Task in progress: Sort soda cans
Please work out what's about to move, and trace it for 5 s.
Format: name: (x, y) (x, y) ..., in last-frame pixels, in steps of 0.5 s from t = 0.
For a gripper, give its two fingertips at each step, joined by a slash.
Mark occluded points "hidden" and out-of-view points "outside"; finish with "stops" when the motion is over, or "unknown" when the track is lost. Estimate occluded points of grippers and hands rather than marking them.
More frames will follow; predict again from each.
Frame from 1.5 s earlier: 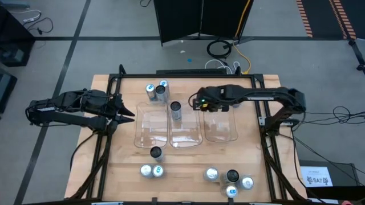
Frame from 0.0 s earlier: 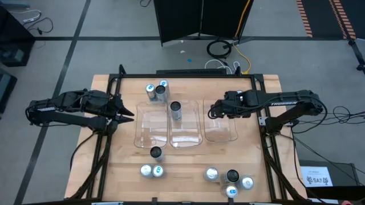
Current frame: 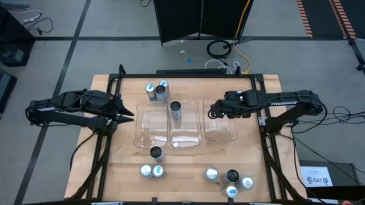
light blue soda can: (237, 100) (237, 100) (237, 100) (237, 100) (236, 100) (236, 98) (230, 91) (220, 90) (213, 106) (211, 110) (206, 110)
robot's right gripper: (219, 113)/(227, 113) (215, 111)/(229, 112) (230, 97)/(246, 95) (235, 91)/(249, 90) (233, 97)/(247, 96) (232, 98)/(242, 98) (229, 85)/(238, 86) (216, 93)/(226, 92) (208, 108)/(218, 105) (205, 109)/(214, 107) (202, 110)/(213, 107)

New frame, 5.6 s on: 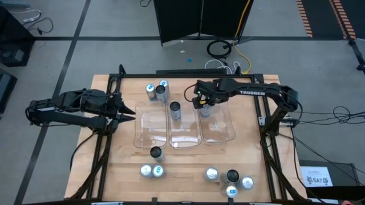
light blue soda can: (211, 174) (211, 174) (211, 174) (211, 174) (212, 174) hidden hidden hidden (200, 117) (219, 114) (221, 112)
robot's right gripper: (199, 105)/(211, 102) (214, 115)/(227, 110) (213, 147)/(226, 140) (207, 171)/(219, 163) (206, 174)/(217, 165) (208, 179)/(219, 169) (208, 178)/(216, 170) (200, 158)/(208, 148) (198, 118)/(206, 109) (224, 117)/(232, 108) (223, 114)/(230, 106)

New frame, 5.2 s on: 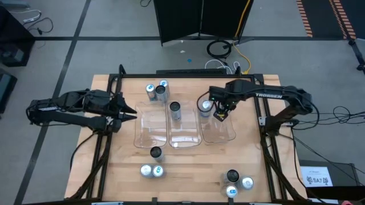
robot's left gripper: (137, 113)/(137, 117) (137, 113)/(137, 118) (137, 113)/(137, 118) (138, 113)/(138, 118) (138, 113)/(138, 117) (142, 111)/(142, 115) (145, 108)/(146, 115) (144, 97)/(150, 106) (144, 88)/(149, 97) (146, 85)/(147, 94) (150, 84)/(151, 94)
robot's right gripper: (222, 113)/(229, 105) (219, 110)/(226, 102) (218, 112)/(225, 105) (217, 110)/(226, 102) (222, 107)/(235, 102) (223, 109)/(236, 106) (220, 119)/(232, 113) (219, 121)/(232, 115) (219, 119)/(231, 113) stops

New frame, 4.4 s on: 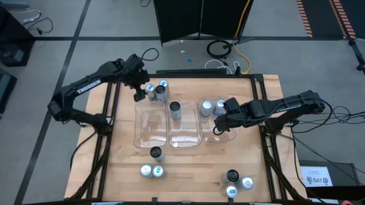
slim silver and teal can: (151, 92) (151, 92) (151, 92) (150, 93) (150, 93) (150, 92) (150, 93) (150, 92) (150, 92) (146, 89) (139, 91)
robot's left gripper: (145, 84)/(147, 94) (149, 83)/(150, 93) (151, 84)/(152, 94) (147, 86)/(149, 95) (148, 85)/(149, 94) (148, 84)/(150, 93) (148, 82)/(150, 92) (148, 85)/(150, 94) (149, 87)/(151, 95) (147, 82)/(150, 90) (132, 83)/(137, 90)

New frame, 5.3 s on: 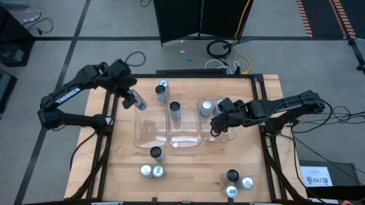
slim silver and teal can: (137, 100) (148, 108) (155, 109) (160, 111) stops
robot's left gripper: (133, 95)/(137, 102) (146, 103)/(149, 111) (157, 105)/(160, 113) (157, 106)/(161, 114) (157, 106)/(162, 114) (155, 102)/(161, 112) (150, 93)/(156, 103) (153, 82)/(161, 88) (154, 84)/(163, 90) (156, 84)/(164, 89) (157, 85)/(165, 91)
robot's right gripper: (212, 119)/(223, 111) (210, 120)/(220, 111) (210, 120)/(220, 111) (210, 121)/(220, 112) (210, 124)/(220, 115) (209, 125)/(219, 116) stops

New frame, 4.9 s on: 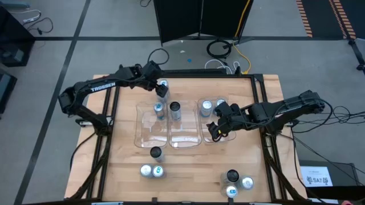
silver can with black top: (161, 95) (161, 95) (157, 93) (147, 93) (136, 98) (142, 106) (146, 110) (145, 111) (148, 107) (161, 107) (168, 118)
robot's left gripper: (156, 84)/(165, 90) (157, 88)/(166, 93) (155, 89)/(162, 94) (138, 82)/(146, 87) (125, 90)/(132, 95) (135, 99)/(142, 105) (142, 102)/(148, 108) (141, 103)/(147, 109) (139, 101)/(144, 107) (156, 97)/(158, 106) (167, 111)/(168, 122)
robot's right gripper: (207, 125)/(217, 115) (207, 125)/(217, 116) (207, 125)/(217, 116) (207, 125)/(216, 116) (205, 125)/(215, 116) (202, 125)/(211, 116) stops

